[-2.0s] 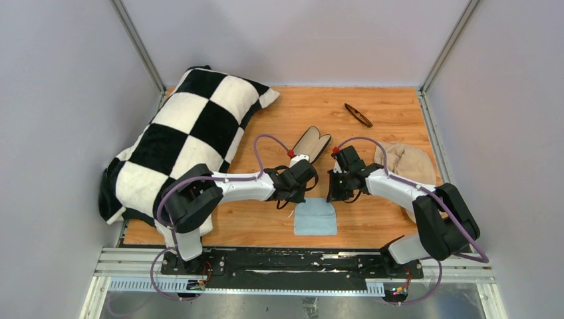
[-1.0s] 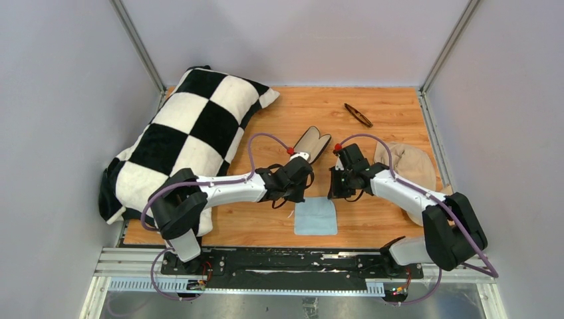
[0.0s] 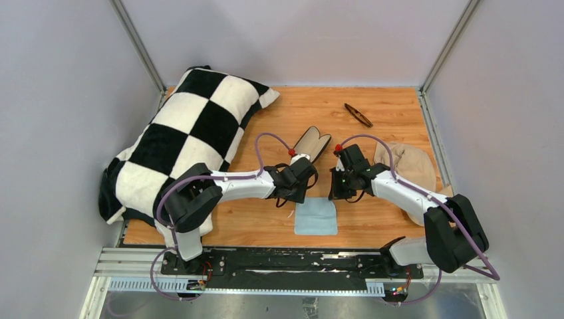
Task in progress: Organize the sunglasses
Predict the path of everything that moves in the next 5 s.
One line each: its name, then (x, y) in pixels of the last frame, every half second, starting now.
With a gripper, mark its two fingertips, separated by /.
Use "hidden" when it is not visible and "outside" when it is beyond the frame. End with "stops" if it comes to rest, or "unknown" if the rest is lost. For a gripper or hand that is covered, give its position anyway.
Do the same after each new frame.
robot's left gripper: (295, 196)/(302, 198) (300, 196)/(303, 197) (303, 195)/(303, 195) (302, 199)/(302, 199) (303, 199)/(303, 199) (302, 199)/(302, 199) (303, 209)/(303, 209) (302, 216)/(303, 216) (301, 215)/(301, 215) (305, 197)/(305, 197) (304, 197)/(304, 198)
robot's right gripper: (330, 198)/(330, 198) (330, 199)/(330, 199) (331, 199)/(331, 199) (332, 197)/(332, 197) (332, 197)/(332, 197) (333, 199)/(333, 199) (334, 205)/(334, 205) (336, 220)/(336, 220) (336, 221)/(336, 221) (333, 201)/(333, 201) (334, 202)/(334, 202)

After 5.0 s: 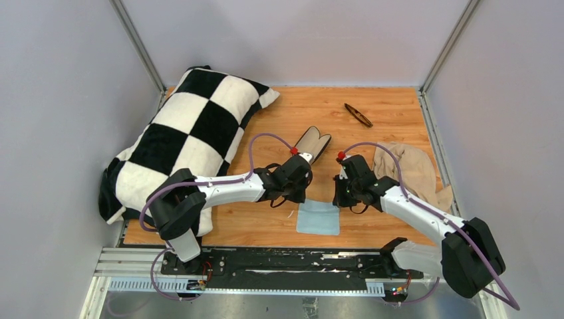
robot's left gripper: (304, 197)/(305, 197) (303, 205)/(303, 205) (303, 210)/(303, 210) (301, 212)/(302, 213) (295, 219)/(301, 221) (295, 217)/(302, 219) (303, 215)/(309, 217) (302, 216)/(309, 217) (310, 213)/(316, 214) (308, 213)/(314, 214) (301, 211)/(307, 212)
robot's right gripper: (334, 203)/(334, 203) (334, 209)/(334, 209) (335, 218)/(335, 218) (332, 220)/(334, 220) (329, 223)/(333, 222) (337, 226)/(340, 226) (334, 225)/(336, 225) (335, 216)/(337, 216) (327, 213)/(329, 213) (332, 211)/(334, 211) (331, 210)/(332, 210)

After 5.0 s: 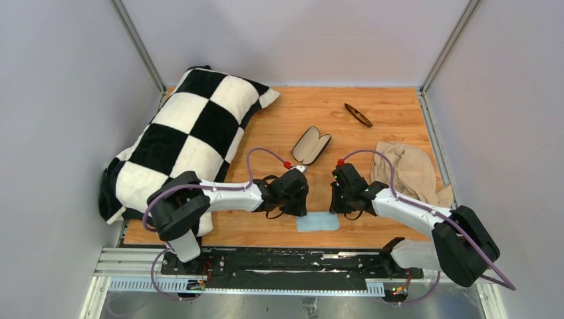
black glasses case with beige lining: (311, 145) (311, 145) (311, 145) (311, 145) (310, 145) (304, 147) (305, 164) (321, 171) stops
robot's left gripper: (300, 212)/(306, 213) (299, 183)/(306, 184) (293, 145)/(305, 146) (287, 144)/(296, 147) (290, 141)/(297, 143) (290, 154)/(291, 155) (289, 174)/(289, 174) (311, 182)/(318, 181) (309, 174)/(319, 173) (299, 162)/(309, 161) (286, 209)/(297, 209)
robot's right gripper: (331, 210)/(332, 210) (339, 184)/(345, 184) (347, 191)/(354, 191) (349, 193)/(356, 194) (351, 195)/(358, 195) (351, 194)/(358, 195) (347, 196)/(354, 196) (347, 195)/(354, 196) (347, 197)/(354, 197) (343, 207)/(350, 207) (336, 218)/(342, 219)

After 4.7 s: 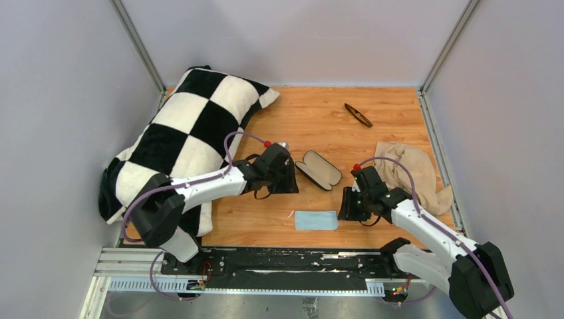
light blue cleaning cloth: (316, 220) (316, 220) (316, 220) (316, 220) (317, 220) (317, 220) (317, 220) (317, 220) (316, 209) (314, 184) (312, 174)
robot's left gripper: (288, 191)/(298, 190) (288, 212)/(299, 210) (295, 220)/(303, 218) (292, 220)/(301, 219) (296, 220)/(304, 218) (301, 220)/(301, 220) (301, 220)/(301, 220) (302, 220)/(302, 220) (306, 209)/(306, 209) (306, 169)/(306, 169) (306, 162)/(306, 162)
robot's right gripper: (339, 217)/(346, 218) (333, 217)/(339, 218) (333, 216)/(336, 217) (333, 217)/(337, 217) (334, 217)/(337, 217) (334, 218)/(339, 218) (333, 219)/(335, 219) (334, 219)/(334, 219) (331, 207)/(331, 207) (326, 185)/(326, 185) (323, 180)/(323, 180)

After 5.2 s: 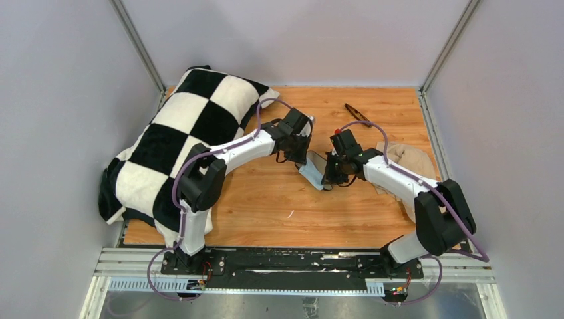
robot's left gripper: (305, 163)/(305, 163) (298, 181)/(298, 181) (297, 181)/(297, 181) (295, 178)/(295, 178) (294, 175)/(294, 175) (294, 175)/(294, 175) (292, 175)/(295, 176) (290, 172)/(295, 174) (290, 168)/(296, 170) (290, 165)/(297, 166) (287, 160)/(294, 162)
robot's right gripper: (323, 182)/(323, 182) (322, 184)/(322, 184) (323, 184)/(323, 184) (326, 181)/(326, 181) (325, 179)/(325, 179) (327, 179)/(327, 179) (328, 179)/(328, 179) (326, 176)/(330, 176) (326, 174)/(334, 174) (325, 169)/(332, 168) (330, 166)/(338, 166)

